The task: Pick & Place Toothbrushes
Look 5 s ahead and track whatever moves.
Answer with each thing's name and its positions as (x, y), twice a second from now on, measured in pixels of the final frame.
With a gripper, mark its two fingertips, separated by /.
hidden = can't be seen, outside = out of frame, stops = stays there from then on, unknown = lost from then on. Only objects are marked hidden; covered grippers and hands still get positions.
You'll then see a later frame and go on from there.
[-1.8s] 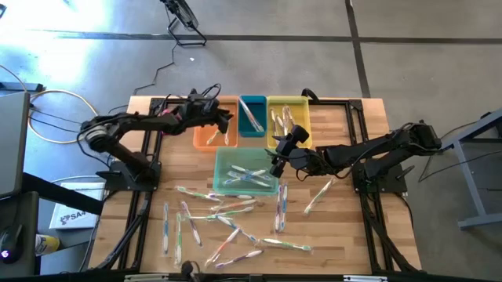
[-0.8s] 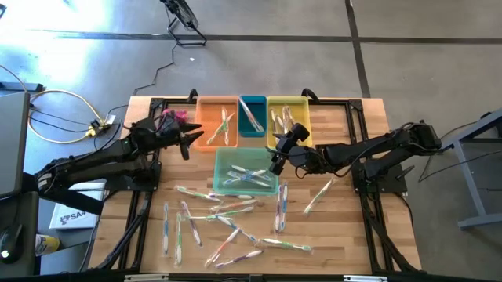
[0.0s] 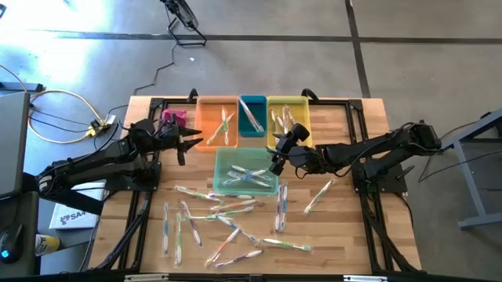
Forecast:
wrapped green and white toothbrush: (319, 197) (319, 197) (319, 197) (319, 197) (319, 197) (319, 197) (320, 197) (321, 196) (322, 196) (323, 196) (317, 186)
robot's right gripper: (266, 146)/(273, 135) (266, 146)/(273, 135) (266, 146)/(273, 135) (265, 145)/(273, 135) (285, 160)/(294, 155) (313, 171)/(325, 170) (319, 188)/(330, 188) (322, 190)/(333, 192) (323, 189)/(328, 189) (323, 187)/(324, 187) (322, 186)/(323, 186)

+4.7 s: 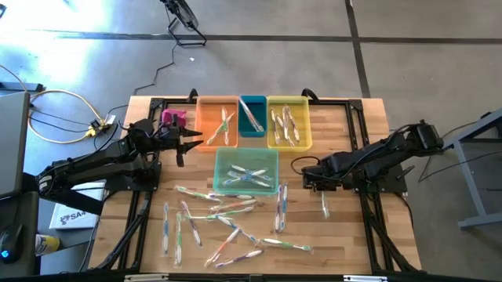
wrapped green and white toothbrush: (323, 196) (313, 180) (302, 163) (292, 148) (284, 138) (275, 128) (264, 129) (262, 130) (260, 133) (253, 137) (241, 140)
robot's left gripper: (203, 134)/(204, 141) (203, 134)/(204, 141) (203, 134)/(204, 141) (203, 134)/(204, 140) (202, 130)/(203, 137) (202, 129)/(203, 135) (208, 129)/(209, 135) (219, 131)/(220, 136) (233, 138)/(232, 144) (237, 143)/(236, 150) (237, 143)/(236, 149)
robot's right gripper: (323, 187)/(324, 187) (320, 181)/(320, 181) (305, 165)/(306, 165) (290, 143)/(290, 143) (287, 125)/(287, 125) (272, 127)/(272, 127) (261, 132)/(261, 131) (260, 132)/(260, 132) (259, 135)/(259, 134) (251, 140)/(251, 140) (238, 142)/(238, 141)

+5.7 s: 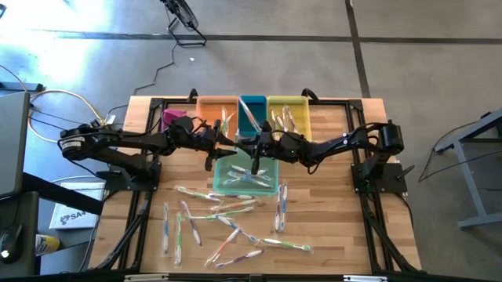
wrapped green and white toothbrush: (237, 140) (237, 140) (237, 140) (237, 140) (237, 140) (237, 140) (233, 128) (224, 111) (216, 107) (215, 113) (214, 118)
robot's left gripper: (239, 147)/(238, 153) (239, 145)/(238, 151) (239, 145)/(238, 150) (239, 146)/(239, 148) (239, 145)/(239, 146) (239, 146)/(239, 146) (238, 138)/(238, 139) (225, 116)/(225, 116) (212, 111)/(213, 111) (213, 119)/(214, 120) (213, 124)/(214, 124)
robot's right gripper: (235, 141)/(235, 141) (235, 142)/(235, 141) (235, 142)/(235, 142) (235, 143)/(235, 142) (235, 143)/(236, 141) (234, 150)/(237, 140) (249, 145)/(253, 134) (259, 146)/(261, 137) (260, 146)/(262, 139) stops

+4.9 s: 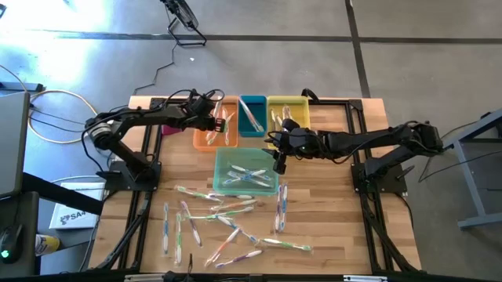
robot's left gripper: (213, 124)/(214, 124) (213, 122)/(217, 123) (220, 113)/(224, 114) (220, 113)/(224, 114) (227, 111)/(230, 114) (222, 109)/(225, 112) (215, 116)/(218, 121) (207, 127)/(209, 131) (202, 128)/(204, 132) stops
robot's right gripper: (263, 148)/(265, 141) (263, 148)/(265, 141) (263, 148)/(265, 141) (262, 148)/(264, 141) (263, 146)/(265, 139) (270, 143)/(272, 136) (293, 133)/(296, 127) (306, 134)/(309, 128) (310, 135)/(313, 129) stops

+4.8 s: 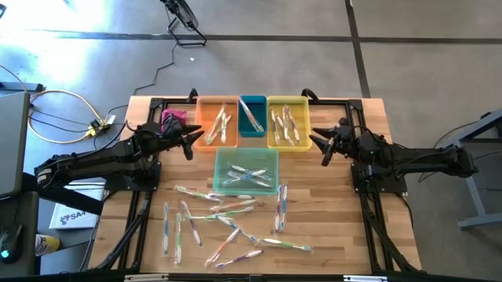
wrapped blue and white toothbrush: (284, 207) (284, 207) (284, 207) (284, 207) (284, 207) (286, 206) (292, 205) (303, 197) (304, 193) stops
robot's right gripper: (309, 135)/(312, 129) (305, 135)/(308, 130) (292, 138)/(296, 133) (284, 167)/(287, 165) (287, 198)/(287, 198) (282, 208)/(282, 208) (291, 211)/(291, 211) (305, 198)/(305, 198) (302, 195)/(302, 195) (315, 185)/(315, 185) (314, 179)/(314, 179)

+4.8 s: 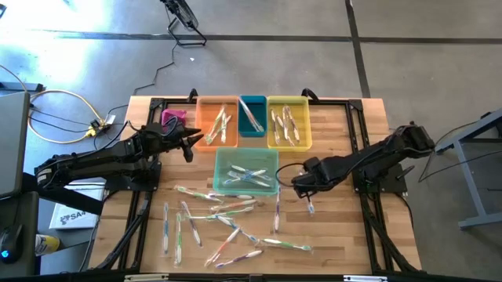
wrapped blue and white toothbrush: (307, 193) (307, 193) (307, 193) (306, 193) (306, 194) (307, 193) (307, 191) (302, 185) (297, 177) (284, 161) (273, 151)
robot's right gripper: (316, 184)/(316, 183) (312, 179)/(312, 179) (305, 181)/(310, 180) (306, 188)/(310, 187) (304, 192)/(308, 190) (306, 191)/(306, 191) (306, 191)/(306, 191) (303, 188)/(303, 188) (294, 173)/(294, 173) (281, 159)/(281, 159) (273, 149)/(273, 149)

